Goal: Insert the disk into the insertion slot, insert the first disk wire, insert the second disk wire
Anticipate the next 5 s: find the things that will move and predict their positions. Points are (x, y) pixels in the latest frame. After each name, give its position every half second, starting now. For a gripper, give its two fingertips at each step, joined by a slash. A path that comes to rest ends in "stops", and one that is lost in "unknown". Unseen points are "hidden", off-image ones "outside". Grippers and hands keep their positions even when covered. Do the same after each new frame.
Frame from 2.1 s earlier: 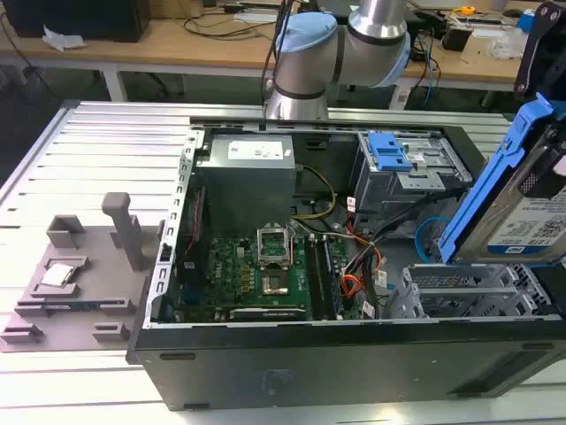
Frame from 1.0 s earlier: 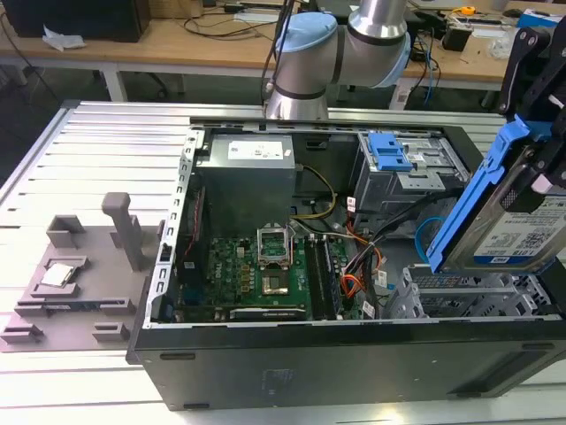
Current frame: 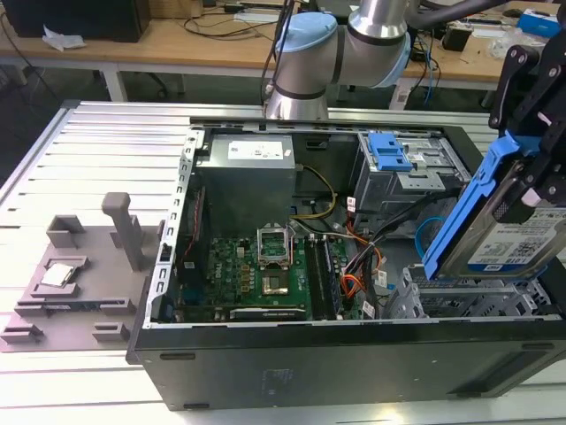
hard disk in blue caddy: (516, 213) (513, 217) (510, 221) (507, 226) (506, 228) (504, 230) (503, 232) (501, 234) (500, 235) stops
gripper: (500, 184)/(515, 205) (497, 187)/(513, 208) (495, 190)/(511, 211) (493, 193)/(508, 214) (489, 199)/(504, 220) (487, 203)/(501, 224) (484, 207)/(498, 228) (484, 207)/(498, 229) (488, 200)/(503, 221) (490, 195)/(503, 216) (487, 199)/(501, 220)

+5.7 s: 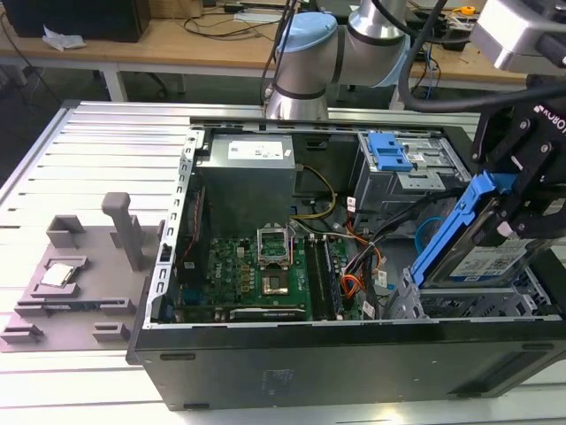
hard disk in blue caddy: (494, 239) (491, 243) (486, 248) (480, 254) (476, 258) (470, 265) (462, 273) (458, 281) (453, 289) (448, 297) (447, 298)
gripper: (481, 207)/(495, 228) (478, 211)/(491, 233) (474, 217)/(487, 238) (468, 225)/(481, 246) (466, 229)/(478, 250) (464, 226)/(480, 253) (464, 226)/(480, 253) (469, 219)/(485, 246) (476, 208)/(493, 235) (477, 211)/(486, 226) (482, 221)/(482, 221)

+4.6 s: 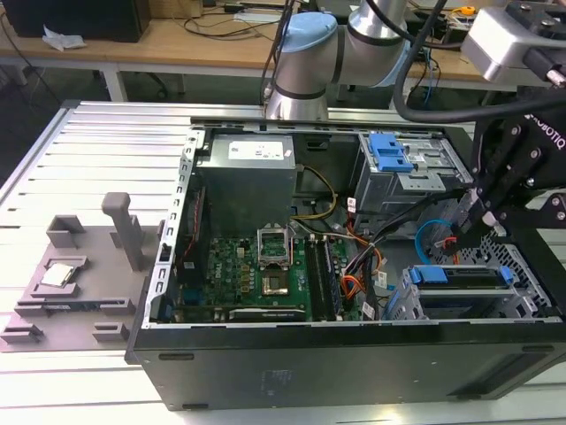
gripper: (479, 215)/(483, 221) (484, 221)/(484, 221) (500, 221)/(501, 222) (498, 224)/(499, 224) (497, 226)/(497, 226) (495, 228)/(495, 228) (495, 228)/(495, 229) (495, 228)/(495, 229) (495, 228)/(495, 229) (503, 224)/(504, 224) (500, 211)/(501, 212)

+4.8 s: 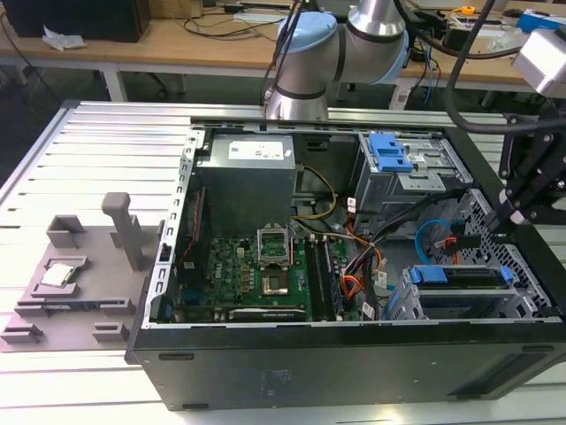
gripper: (503, 217)/(504, 217) (498, 207)/(499, 208) (498, 207)/(499, 208) (492, 198)/(505, 216) (492, 199)/(504, 217) (487, 206)/(499, 223) (480, 214)/(491, 232) (474, 221)/(484, 238) (474, 223)/(485, 240) (478, 231)/(482, 237) (480, 232)/(484, 238)

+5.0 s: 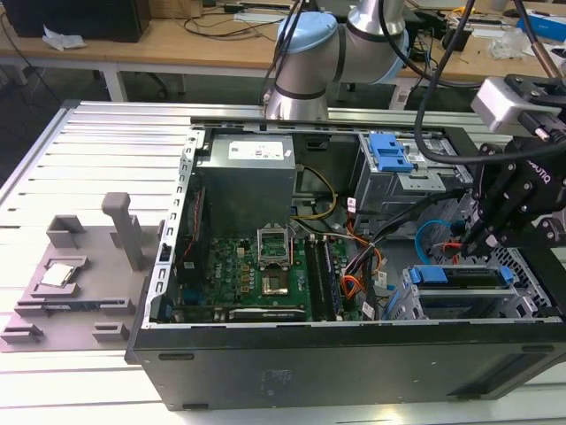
red-orange power cable with black connector: (459, 249) (462, 250) (465, 256) (468, 261) (469, 263) (468, 262) (466, 260) stops
gripper: (480, 232)/(484, 238) (485, 233)/(489, 239) (493, 245)/(497, 251) (497, 251)/(501, 258) (496, 254)/(501, 260) (495, 256)/(499, 262) (492, 253)/(495, 260) (488, 247)/(492, 254) stops

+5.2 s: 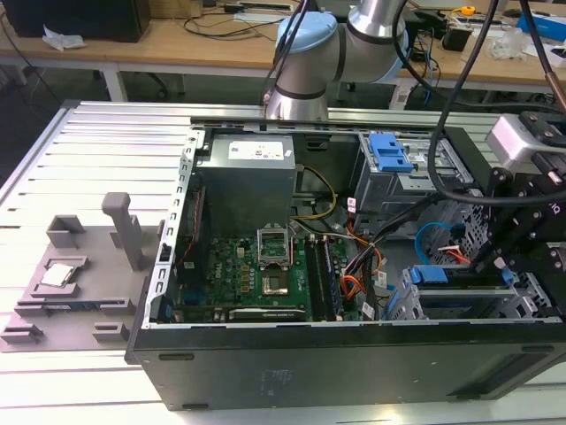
gripper: (487, 250)/(491, 256) (487, 252)/(491, 258) (485, 252)/(490, 259) (487, 246)/(494, 257) (499, 231)/(506, 242) (505, 225)/(509, 230) (509, 224)/(509, 224) (511, 221)/(511, 222) (511, 221)/(511, 222) (511, 221)/(511, 222) (502, 221)/(502, 222)

